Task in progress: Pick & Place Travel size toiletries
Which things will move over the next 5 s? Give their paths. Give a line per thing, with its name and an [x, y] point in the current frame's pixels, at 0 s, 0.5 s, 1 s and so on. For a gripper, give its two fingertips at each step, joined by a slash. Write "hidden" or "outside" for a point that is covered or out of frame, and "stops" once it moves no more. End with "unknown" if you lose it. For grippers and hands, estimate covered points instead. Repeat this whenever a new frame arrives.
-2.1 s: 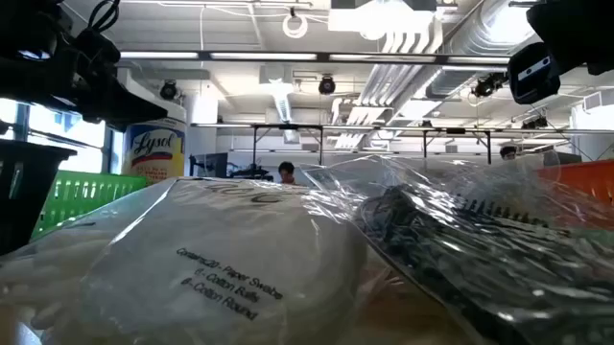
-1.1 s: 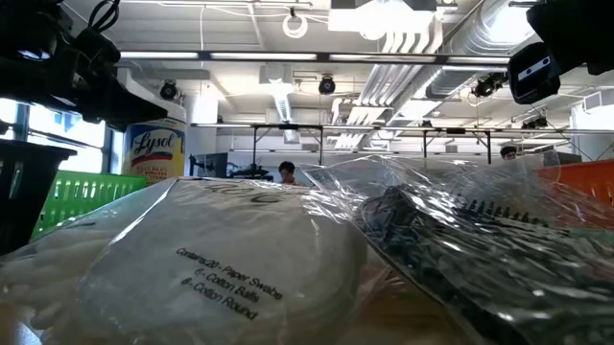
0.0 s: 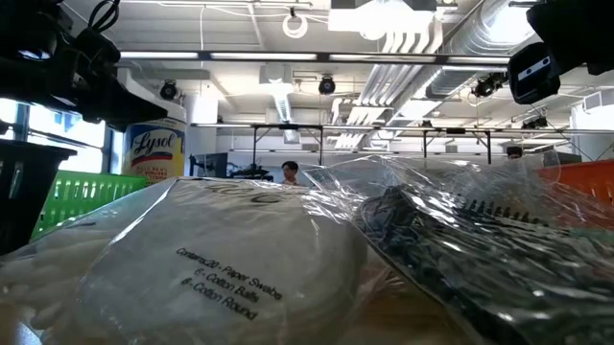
robot's left gripper: [165, 117]/[165, 117] [165, 117]/[165, 117] [165, 117]/[165, 117] [165, 117]/[165, 117] [165, 117]/[165, 117] [171, 92]/[171, 92] [169, 100]/[169, 100] stops
robot's right gripper: [529, 16]/[529, 17] [529, 16]/[529, 17] [528, 17]/[528, 17] [529, 12]/[529, 13] [508, 10]/[508, 11] [422, 46]/[422, 46] [440, 90]/[435, 92] [457, 183]/[424, 182] [476, 220]/[437, 216] [478, 250]/[437, 244] [458, 211]/[432, 209]

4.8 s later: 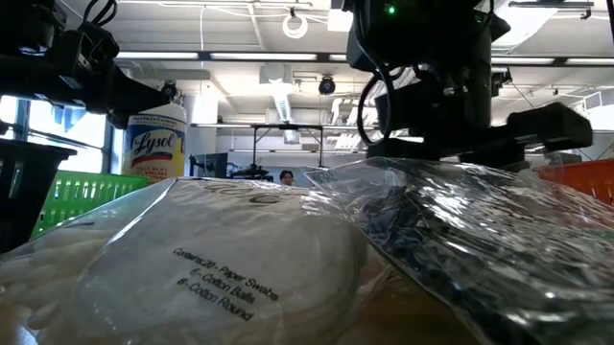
small green bottle: hidden [407, 110] [345, 76] [338, 148] hidden hidden hidden hidden hidden hidden hidden
robot's left gripper: [169, 100]/[169, 100] [169, 99]/[169, 99] [169, 99]/[169, 99] [169, 100]/[169, 100] [169, 100]/[169, 100] [169, 100]/[169, 100] [168, 105]/[168, 105] [169, 97]/[169, 97] [171, 78]/[171, 78] [237, 90]/[237, 89] [329, 158]/[330, 145]
robot's right gripper: [475, 245]/[446, 242] [385, 104]/[370, 108] [324, 77]/[332, 92] [316, 159]/[327, 168] [327, 178]/[339, 185] [328, 170]/[346, 181] outside [439, 7]/[439, 7] [470, 45]/[470, 45] [465, 28]/[465, 28] [443, 20]/[443, 20]

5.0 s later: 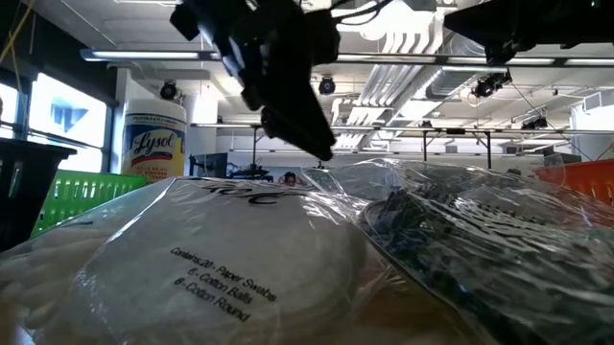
clear plastic toiletry packet: hidden hidden hidden [324, 186] [260, 173] [202, 174] [192, 180] [192, 180] [191, 180] [188, 181] [186, 182]
robot's left gripper: [329, 158]/[330, 145] [323, 173]/[330, 162] [329, 204]/[337, 198] [327, 202]/[328, 202] [256, 170]/[256, 170] [226, 178]/[211, 172] [238, 175]/[209, 169] [241, 153]/[208, 145] [258, 183]/[238, 170] [242, 117]/[212, 94] [213, 152]/[184, 140]
robot's right gripper: [443, 20]/[443, 20] [444, 24]/[444, 24] [446, 21]/[445, 21] [446, 23]/[445, 23] [446, 24]/[445, 24] [446, 24]/[446, 24] [446, 25]/[445, 25] [446, 29]/[446, 29] [446, 34]/[446, 34] [446, 37]/[446, 37] [446, 40]/[446, 40]

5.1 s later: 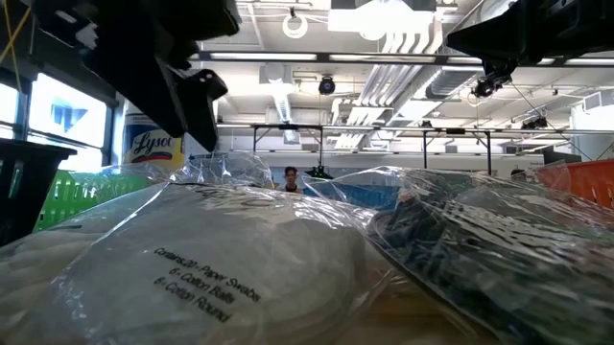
robot's left gripper: [218, 149]/[187, 139] [256, 150]/[227, 160] [291, 171]/[255, 187] [286, 201]/[240, 218] [278, 223]/[241, 235] [263, 234]/[242, 239] [258, 246]/[238, 250] [259, 244]/[254, 245] [273, 190]/[267, 192] [267, 134]/[263, 135] [246, 174]/[242, 176]

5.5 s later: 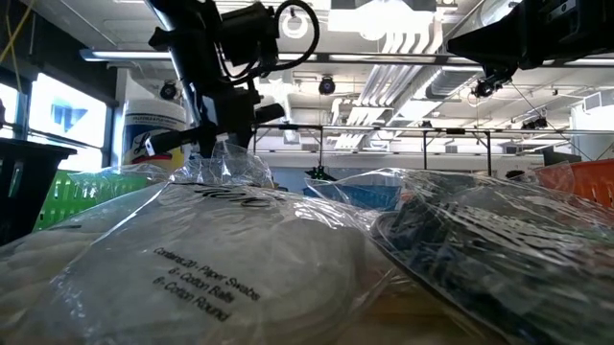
robot's left gripper: [242, 185]/[237, 187] [254, 179]/[237, 187] [229, 31]/[221, 31] [176, 26]/[176, 26] [171, 58]/[171, 58] [167, 74]/[167, 74] [165, 84]/[165, 84] [164, 84]/[164, 84] stops
robot's right gripper: [446, 45]/[446, 45] [447, 45]/[447, 45] [447, 46]/[447, 46] [448, 38]/[448, 38] [448, 38]/[448, 38] [432, 78]/[432, 78] [411, 115]/[411, 115] [414, 204]/[407, 200] [416, 238]/[407, 230] [412, 239]/[406, 235] [405, 200]/[399, 199]

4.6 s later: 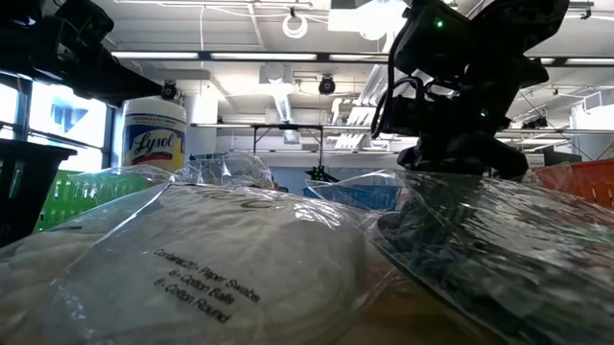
black comb in clear wrapper: hidden hidden hidden hidden hidden hidden hidden hidden [304, 159] [269, 93] [261, 65]
robot's left gripper: [163, 90]/[163, 90] [162, 88]/[162, 88] [161, 87]/[161, 87] [161, 87]/[161, 87] [161, 88]/[161, 88] [160, 90]/[160, 90] [160, 92]/[160, 92] [160, 91]/[160, 91] [156, 86]/[156, 86] [188, 61]/[178, 45] [237, 61]/[228, 32]
robot's right gripper: [408, 236]/[405, 234] [401, 181]/[394, 181] [404, 173]/[401, 173] [416, 236]/[401, 228] [396, 200]/[382, 193] [406, 222]/[394, 214] [403, 249]/[393, 242] [393, 222]/[390, 220] [360, 166]/[357, 165] [327, 105]/[324, 102] [325, 70]/[322, 62]

